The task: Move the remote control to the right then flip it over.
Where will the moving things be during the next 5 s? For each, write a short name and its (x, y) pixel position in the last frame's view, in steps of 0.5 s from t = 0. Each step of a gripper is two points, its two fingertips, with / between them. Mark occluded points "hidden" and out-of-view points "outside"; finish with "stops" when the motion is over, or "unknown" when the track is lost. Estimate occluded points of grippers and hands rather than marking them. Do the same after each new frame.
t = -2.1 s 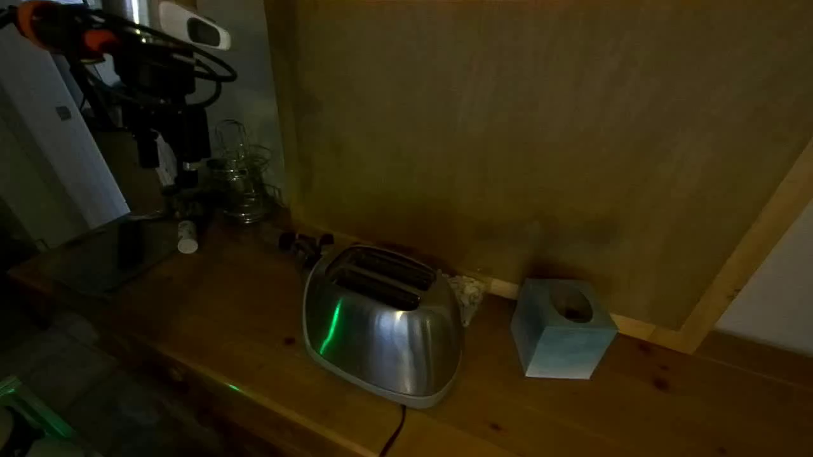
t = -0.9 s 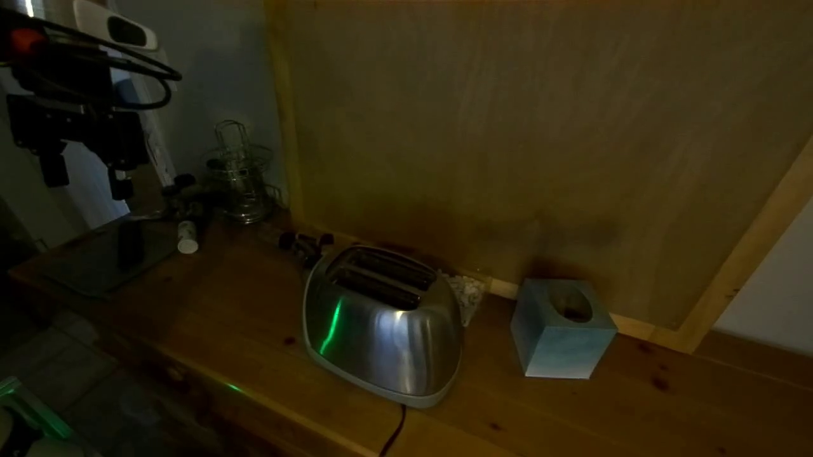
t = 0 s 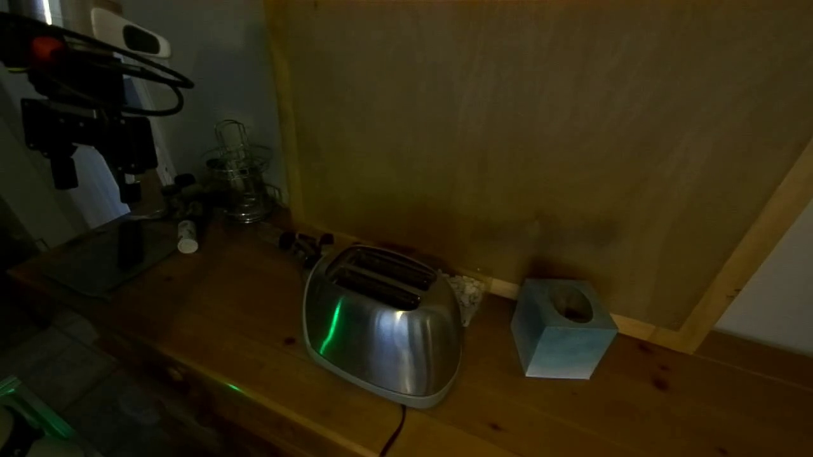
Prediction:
gripper: (132, 201)/(74, 189) (141, 178)/(84, 177) (128, 172)/(72, 180) (128, 174)/(72, 181) (135, 201)/(82, 209) (141, 229)/(92, 239) (144, 243)/(95, 252) (146, 248)/(116, 254) (148, 251)/(120, 256) (146, 252)/(122, 256) (147, 244)/(122, 247)

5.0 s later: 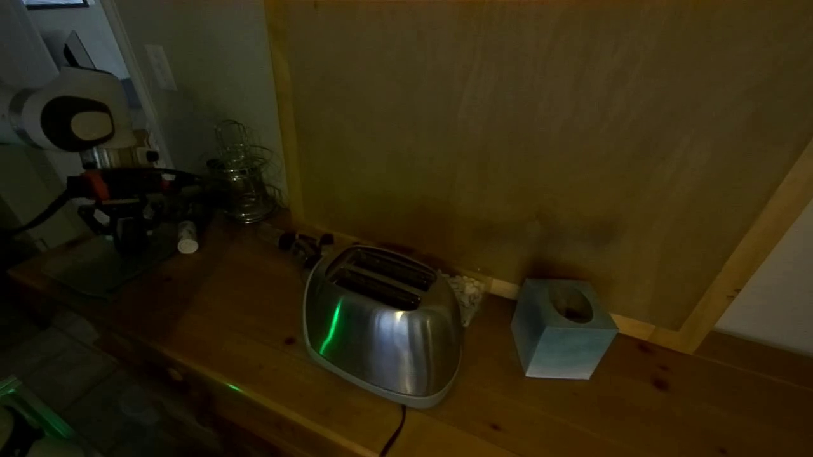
black remote control: (130, 231) (147, 244) (164, 257) (178, 271) (176, 289) (175, 300) (175, 300) (175, 300) (176, 299) (181, 288) (185, 268)
gripper: (147, 244)/(122, 247) (146, 252)/(119, 252) (165, 269)/(142, 266) (186, 284)/(162, 283) (188, 291)/(156, 293) (209, 275)/(161, 279) (225, 260)/(183, 263) (223, 271)/(184, 270) (218, 274)/(198, 273) (216, 265)/(195, 265) (210, 237)/(187, 237)

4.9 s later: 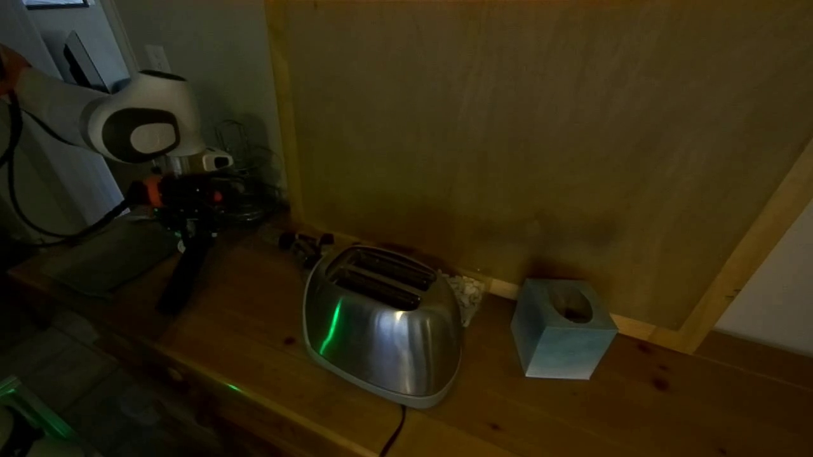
black remote control: (185, 272) (183, 258) (181, 245) (179, 233) (178, 244) (172, 239) (162, 227) (146, 219) (129, 215) stops
gripper: (212, 244)/(190, 244) (207, 223)/(184, 224) (201, 208)/(177, 210) (190, 202)/(166, 205) (192, 219)/(167, 223) (184, 210)/(158, 215) (172, 198)/(147, 204) (155, 193)/(129, 198) (133, 185)/(107, 191) stops

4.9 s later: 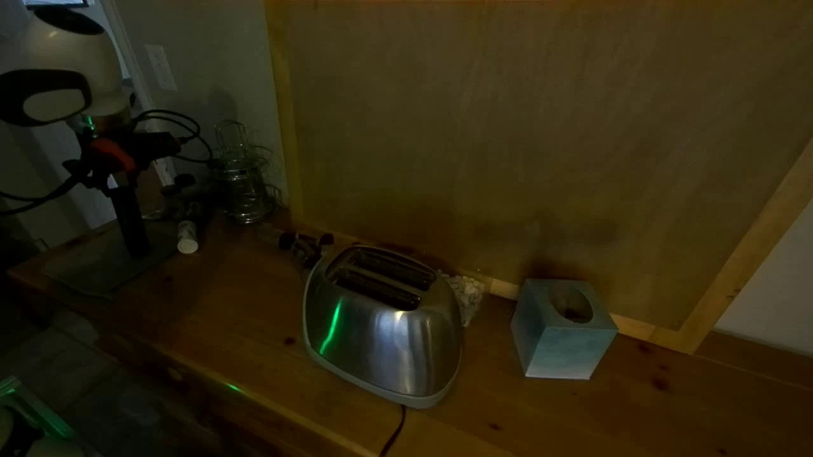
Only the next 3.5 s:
black remote control: (128, 215) (134, 215) (144, 220) (153, 234) (160, 257) (161, 264) stops
gripper: (132, 186)/(109, 194) (142, 190)/(119, 199) (159, 202)/(137, 212) (173, 221)/(150, 230) (173, 243)/(148, 250) (178, 241)/(141, 250) (149, 209)/(95, 214) (137, 193)/(91, 190)

